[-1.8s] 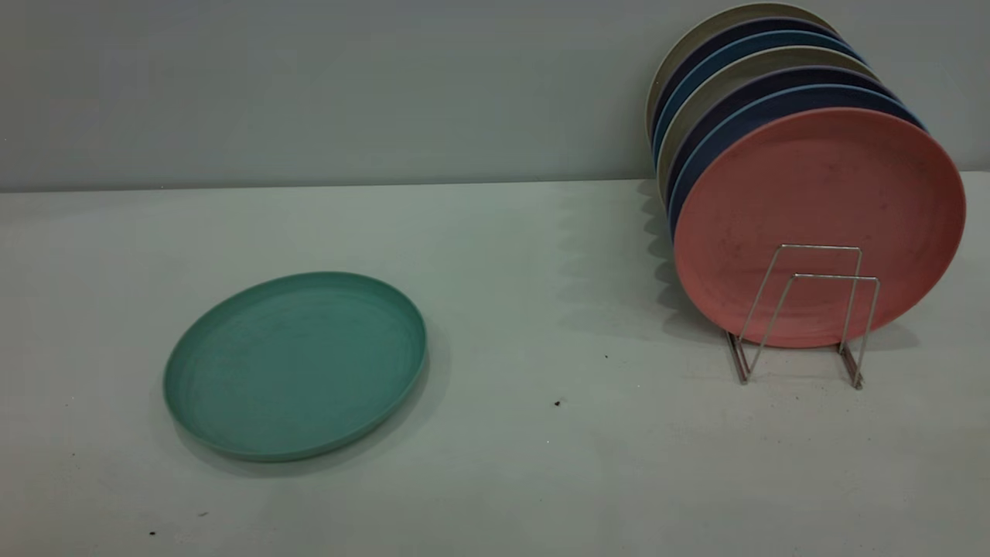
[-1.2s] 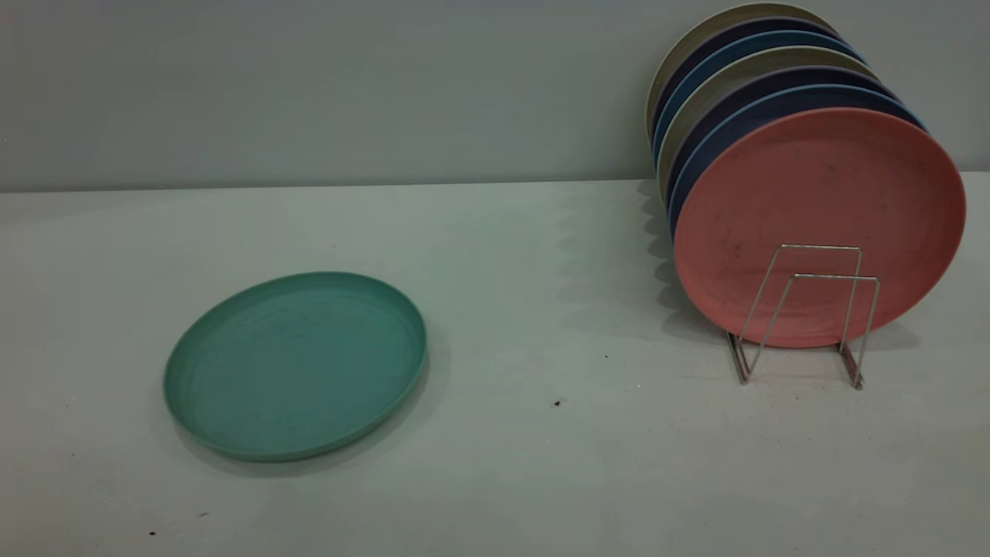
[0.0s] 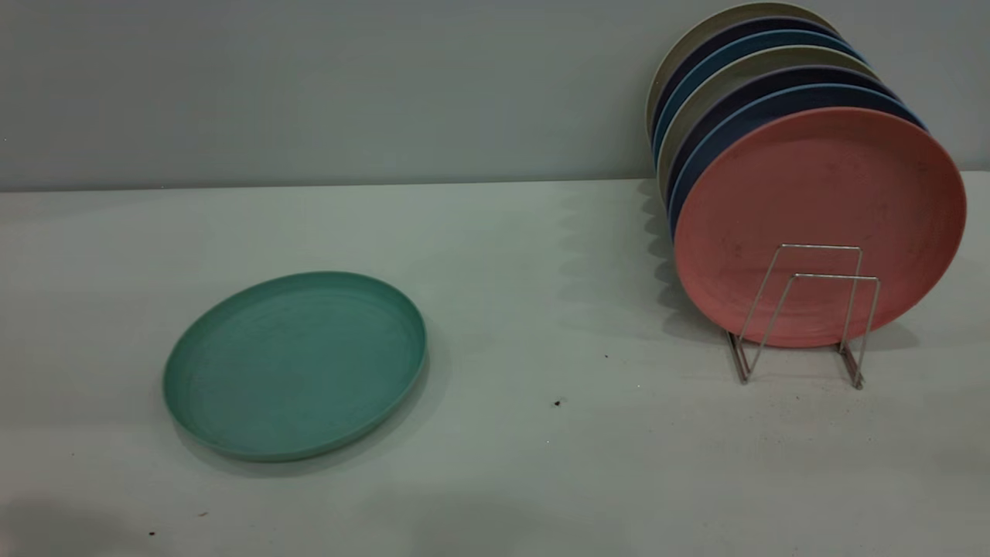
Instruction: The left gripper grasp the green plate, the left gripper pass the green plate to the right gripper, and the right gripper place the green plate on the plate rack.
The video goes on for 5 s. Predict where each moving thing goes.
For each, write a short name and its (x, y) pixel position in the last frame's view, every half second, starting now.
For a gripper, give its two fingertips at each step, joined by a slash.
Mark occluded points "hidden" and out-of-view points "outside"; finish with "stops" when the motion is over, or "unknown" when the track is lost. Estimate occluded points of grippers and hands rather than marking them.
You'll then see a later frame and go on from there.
green plate: (295, 365) (295, 365) (295, 365) (295, 365) (285, 360) (321, 288) (377, 258) (472, 279) (573, 281) (638, 275) (703, 270)
robot's left gripper: outside (54, 323)/(105, 295) (104, 428)/(145, 393) (174, 427)/(208, 394) (182, 416)/(183, 415) (206, 289)/(207, 289) (236, 233)/(238, 232) (337, 262)/(338, 261) (420, 262)/(421, 262) (460, 250)/(472, 242) (268, 254)/(312, 214)
robot's right gripper: outside outside outside outside outside (977, 127)/outside (750, 225)/(775, 240) (707, 271)/(728, 289) (709, 275)/(730, 292) (733, 290)/(736, 293) (755, 278)/(758, 280)

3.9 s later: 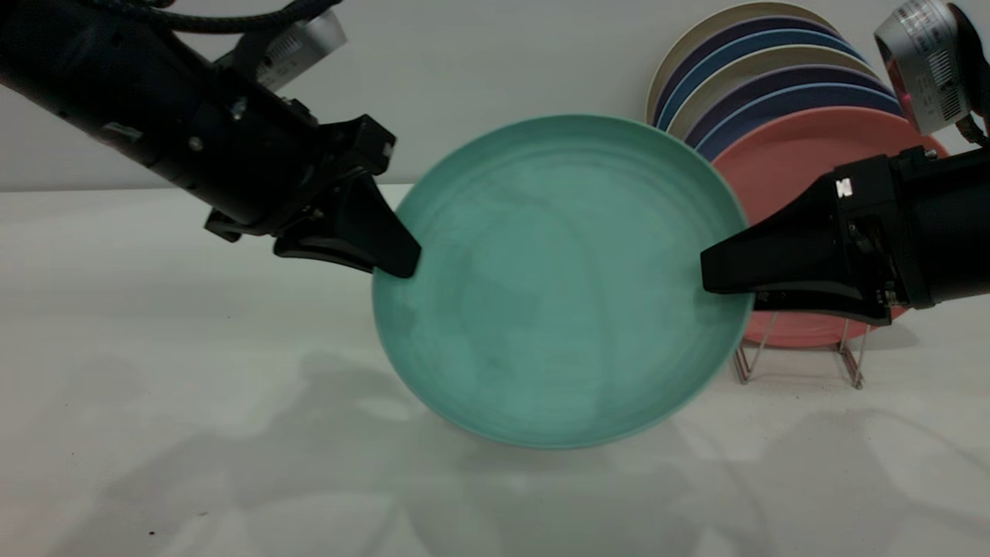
green plate: (563, 282) (628, 276) (692, 271) (765, 258) (841, 195) (862, 115) (862, 136) (851, 196) (839, 241) (835, 257) (835, 257)
robot's left gripper: (412, 262)/(413, 261) (452, 251)/(459, 248) (328, 245)/(370, 198) (28, 295)/(84, 289) outside outside outside outside outside outside outside
robot's right gripper: (708, 273)/(729, 290) (730, 288)/(734, 290) (739, 282)/(742, 284) (869, 179)/(872, 176) (950, 56)/(951, 49) outside (918, 22)/(918, 16) (890, 100)/(890, 94) (878, 168)/(878, 123) (912, 37)/(982, 26) outside

